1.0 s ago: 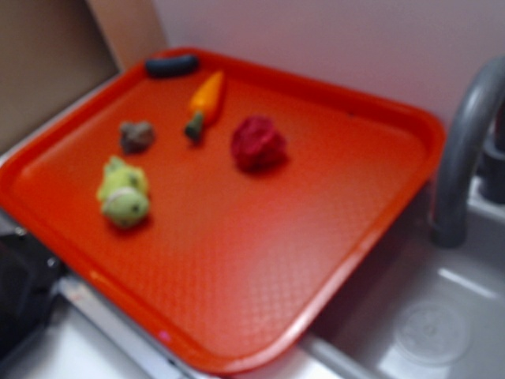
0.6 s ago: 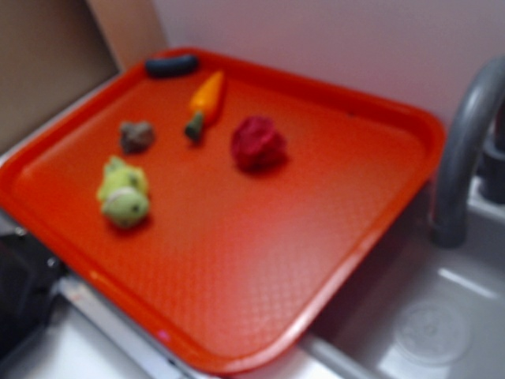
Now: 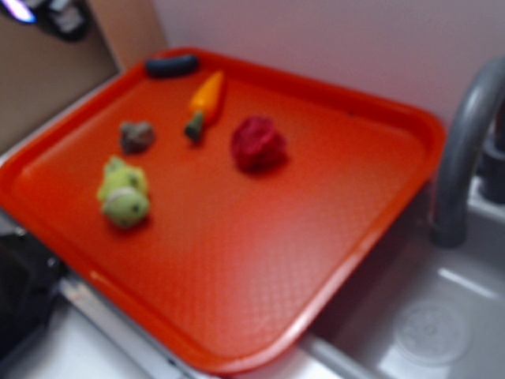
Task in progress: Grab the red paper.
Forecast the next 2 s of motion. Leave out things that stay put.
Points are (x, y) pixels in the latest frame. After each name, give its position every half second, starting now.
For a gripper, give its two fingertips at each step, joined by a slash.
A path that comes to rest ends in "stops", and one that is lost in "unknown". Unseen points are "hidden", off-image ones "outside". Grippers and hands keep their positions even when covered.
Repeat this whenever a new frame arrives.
crumpled red paper: (258, 144) (258, 144) (258, 144) (253, 149) (234, 138)
black robot gripper: (74, 35)/(38, 21) (208, 95)/(171, 79) (276, 155)/(240, 126) (275, 180)/(241, 143) (256, 172)/(226, 137)

